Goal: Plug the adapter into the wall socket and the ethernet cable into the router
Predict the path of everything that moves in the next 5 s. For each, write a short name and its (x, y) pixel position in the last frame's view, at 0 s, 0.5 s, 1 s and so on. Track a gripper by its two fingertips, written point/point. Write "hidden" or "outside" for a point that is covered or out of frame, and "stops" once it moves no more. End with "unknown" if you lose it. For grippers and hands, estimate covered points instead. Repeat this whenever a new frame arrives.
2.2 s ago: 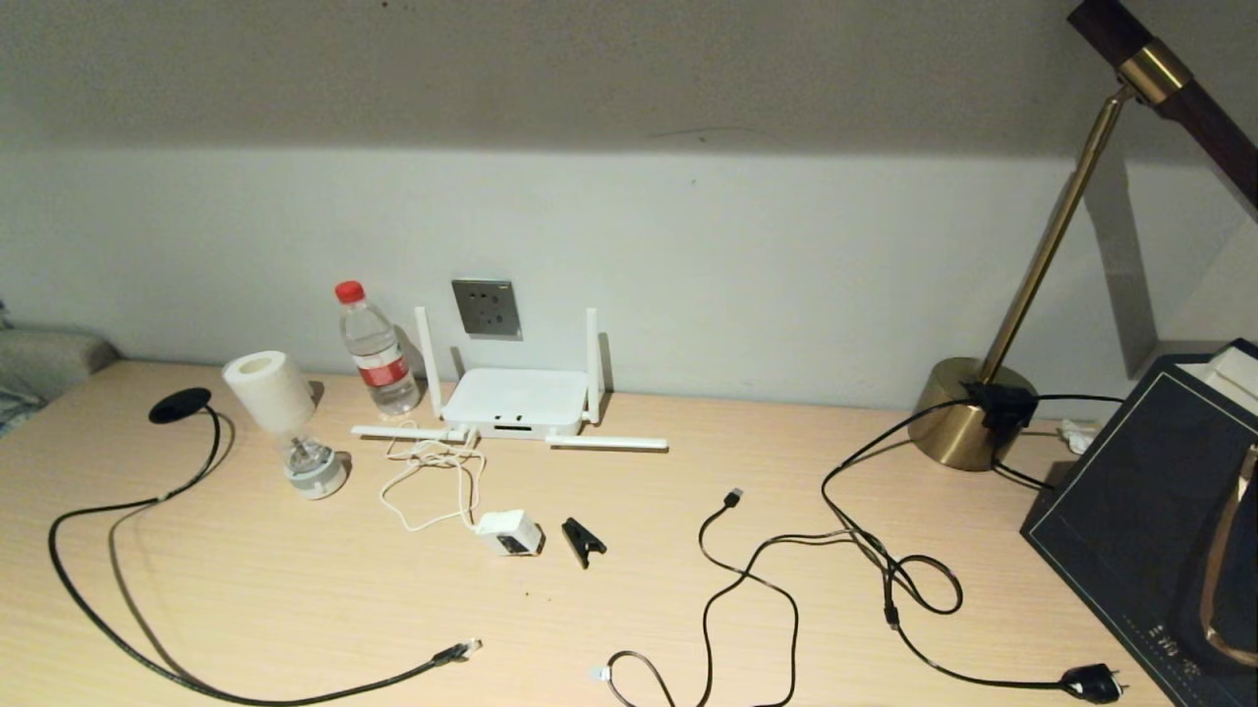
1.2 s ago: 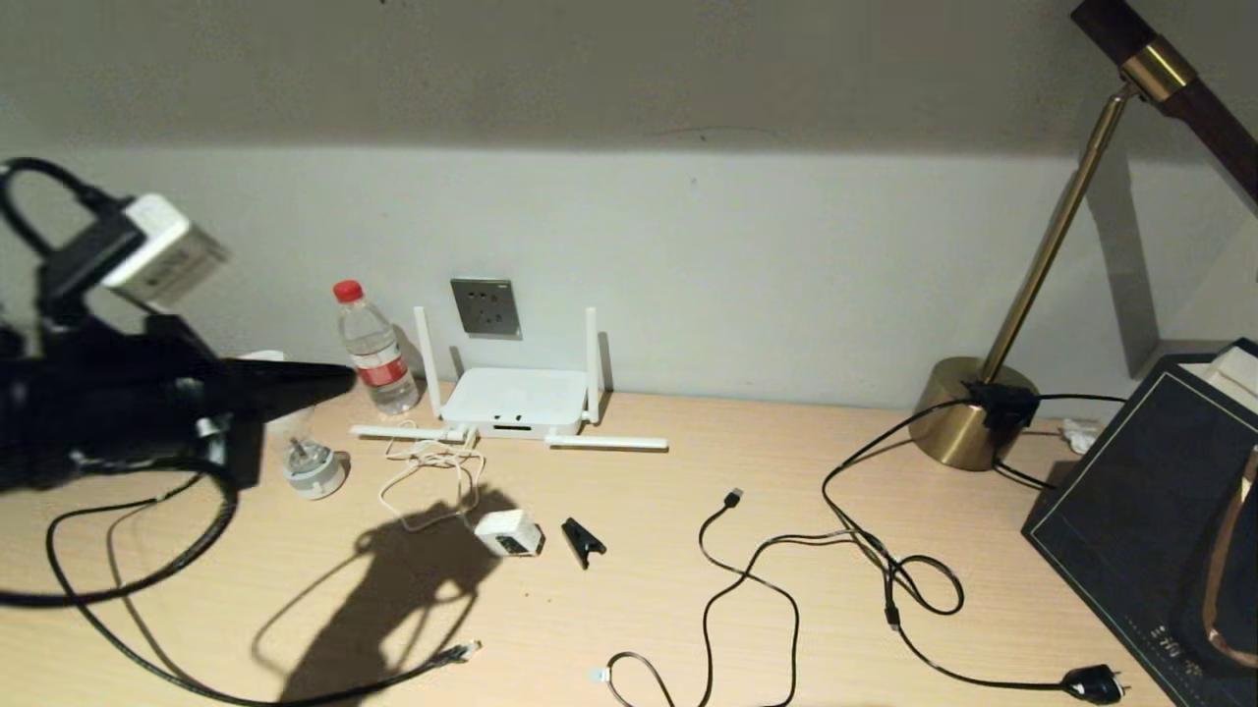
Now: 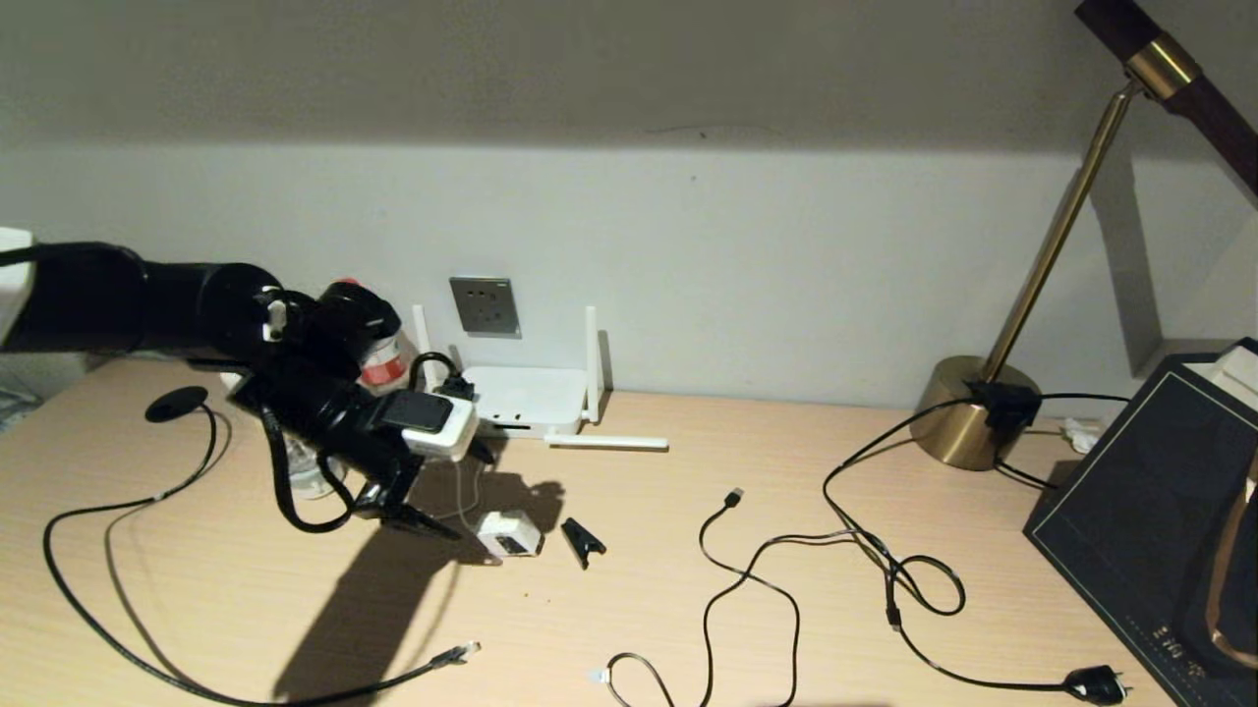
white power adapter: (509, 532) (509, 532) (509, 532) (509, 532) (509, 532) (509, 532) (509, 531) (508, 527) (458, 478) (387, 425) (350, 459)
robot's left gripper: (499, 456)/(470, 532) (534, 468)/(506, 547) (541, 486)/(516, 566) (540, 491)/(515, 571) (534, 490)/(511, 569) (536, 494)/(514, 572) (533, 514)/(522, 551) (530, 520)/(525, 540) (502, 477)/(497, 500) (410, 383)/(413, 397) (360, 467)/(362, 464)

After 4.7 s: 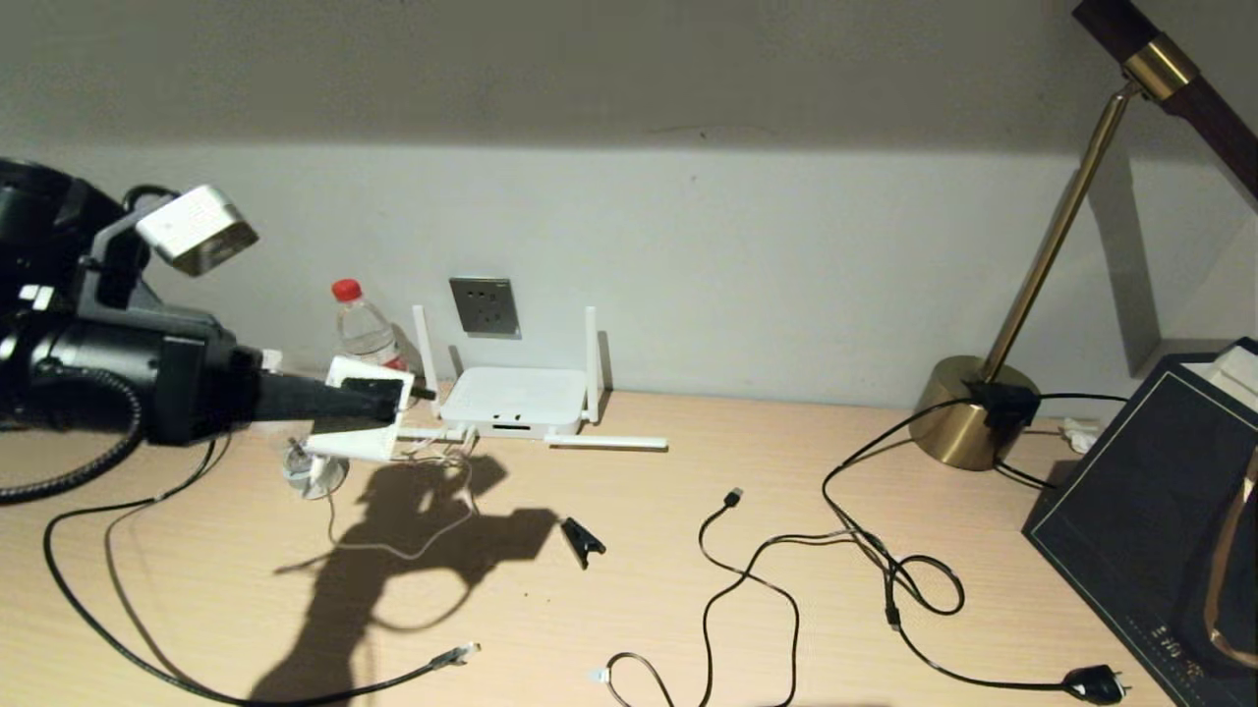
white power adapter: (362, 409) (349, 472) (386, 370) (424, 311) (442, 322) (450, 326) stops
robot's left gripper: (388, 397)/(388, 399) (354, 465)/(363, 465) (388, 357)/(409, 357) (430, 296)/(450, 297) (453, 314)/(472, 316) stops

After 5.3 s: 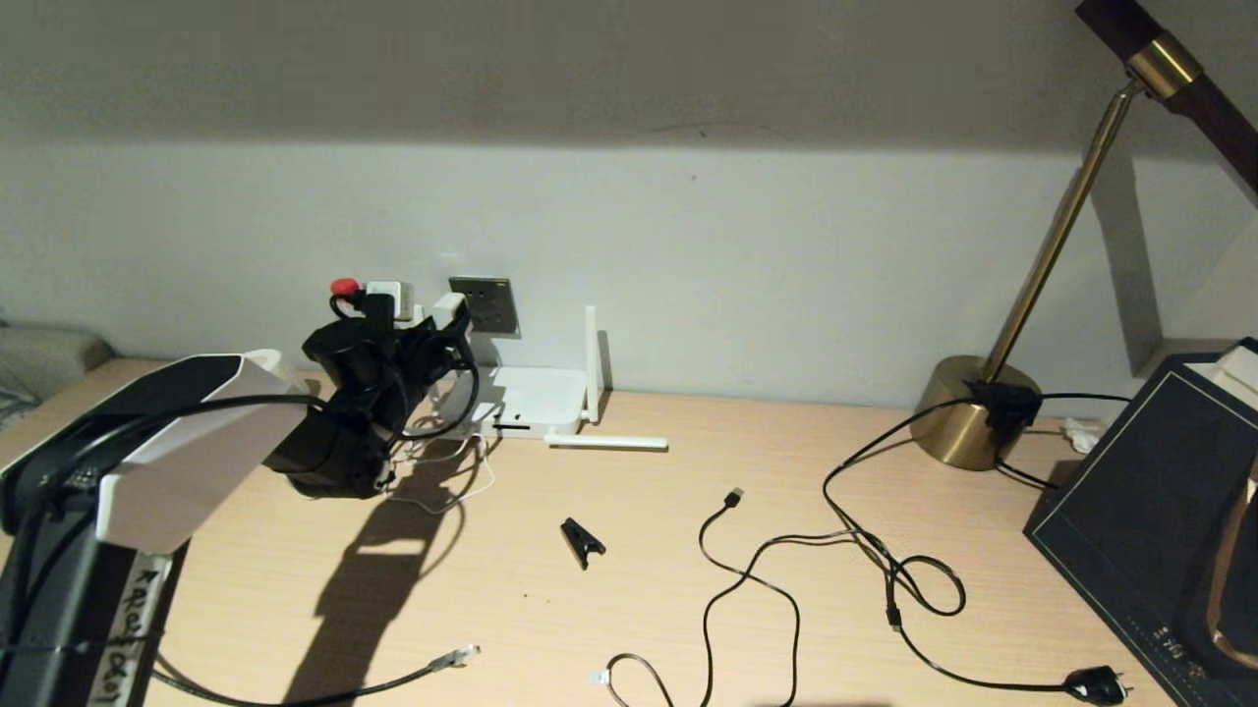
robot's left gripper: (456, 308)/(474, 310) (457, 305)/(474, 307) (463, 306)/(480, 307) (465, 310)/(483, 312) (467, 309)/(484, 311) (468, 304)/(486, 306) (471, 300)/(489, 302) (472, 297)/(489, 300) (476, 299)/(494, 302) stops

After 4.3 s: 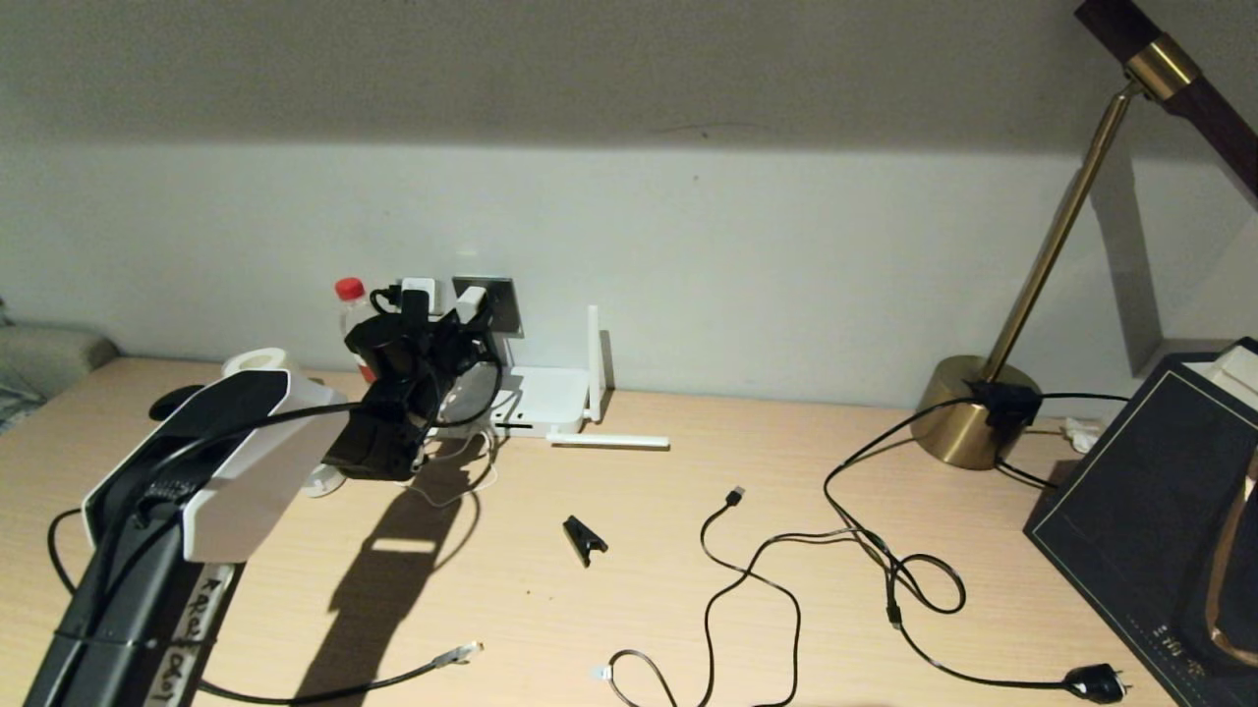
robot's left gripper: (481, 298)/(498, 300) (483, 299)/(500, 301) (485, 298)/(502, 300) (485, 298)/(502, 300) (488, 298)/(510, 300) (479, 295)/(525, 299) (464, 298)/(524, 304) (444, 286)/(514, 291) (412, 247)/(493, 254) (305, 162)/(377, 168) (299, 384)/(301, 385)

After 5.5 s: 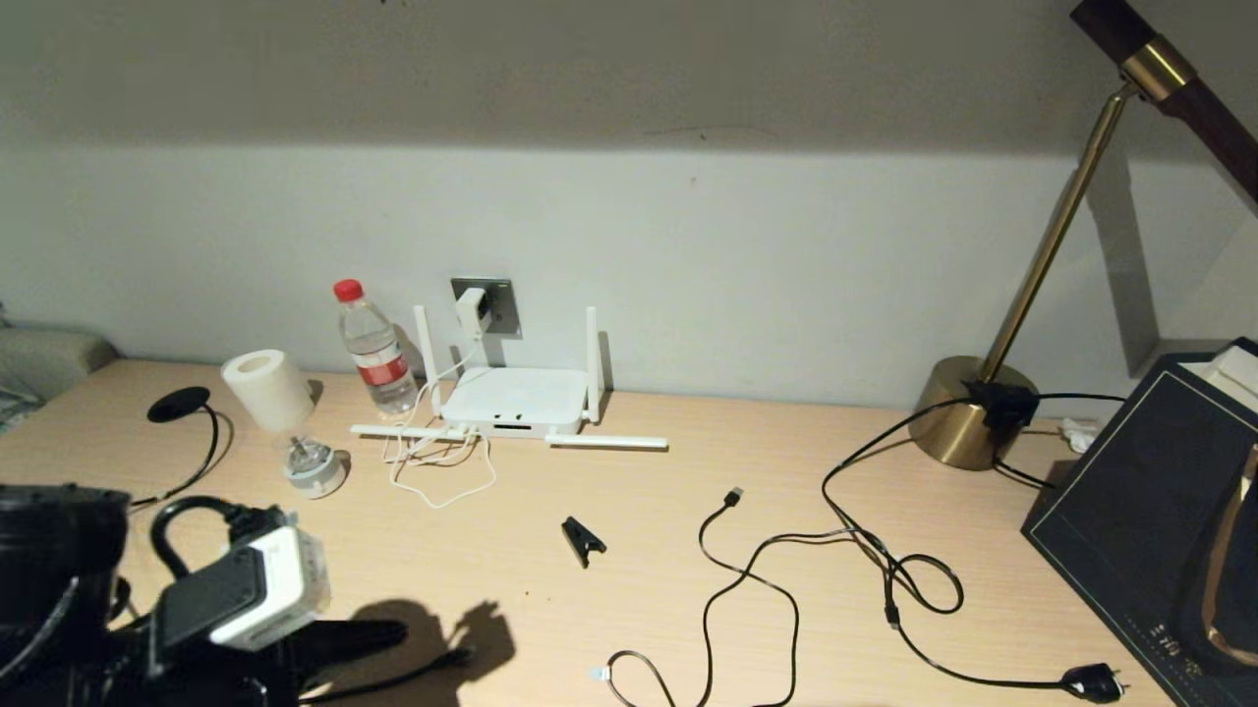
black ethernet cable: (130, 652) (130, 652) (130, 652) (130, 652) (130, 652) (130, 652) (132, 645) (149, 619) (185, 585) (230, 539) (275, 493)
robot's left gripper: (393, 620)/(395, 626) (410, 637)/outside (429, 640)/outside (437, 625)/outside (446, 604)/outside (445, 610)/(428, 700) (436, 644)/(435, 655) (433, 651)/(432, 655) (472, 585)/(472, 589) (509, 445)/(509, 450) (540, 434)/(539, 439)

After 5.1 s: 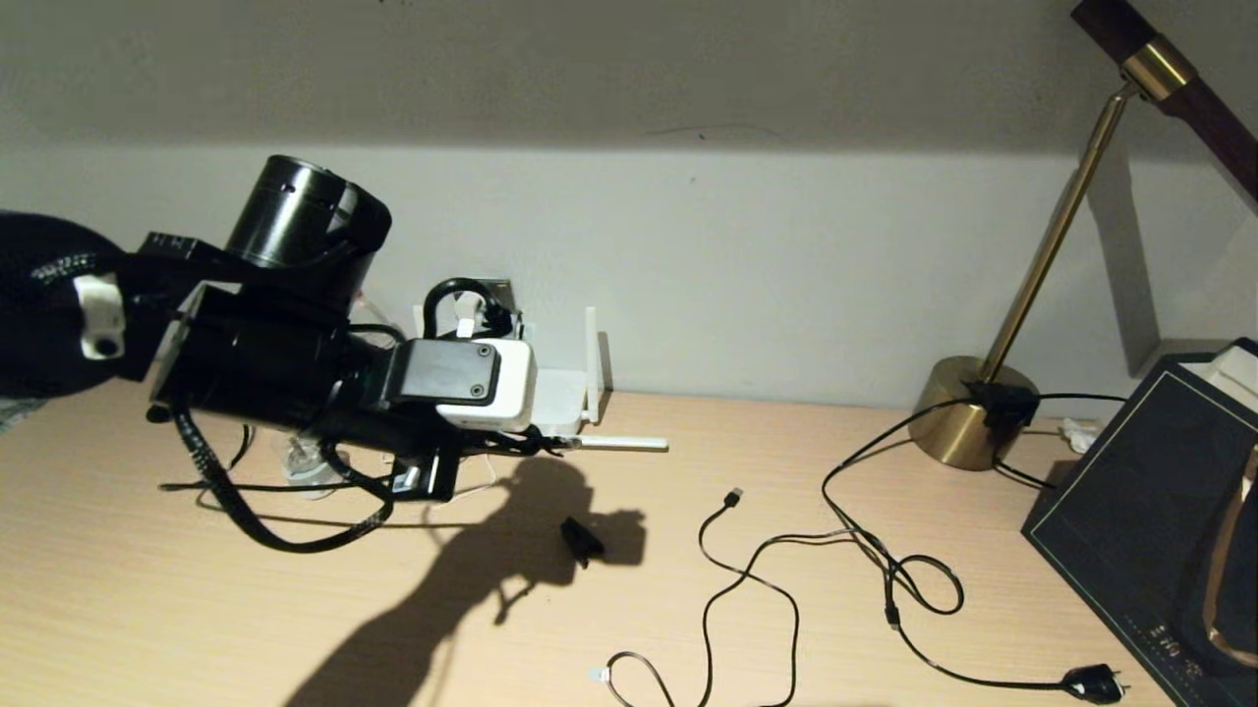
black ethernet cable: (281, 487) (309, 467) (337, 448) (364, 432) (381, 432) (379, 431) (378, 430) (381, 433) stops
robot's left gripper: (542, 433)/(542, 438) (578, 401)/(578, 406) (606, 385)/(605, 390) (655, 362)/(655, 367) (674, 369)/(673, 374) (674, 364)/(673, 370) (676, 355)/(675, 360) (689, 360)/(688, 365) (693, 365)/(693, 371) (693, 372)/(693, 377) (705, 315)/(699, 392)
robot's right gripper: outside (1097, 460)/(1097, 461) (835, 424)/(835, 425) (773, 405)/(793, 432) (731, 370)/(764, 415) (694, 354)/(734, 404) (685, 352)/(724, 402) (687, 363)/(717, 400) (701, 381)/(704, 385) stops

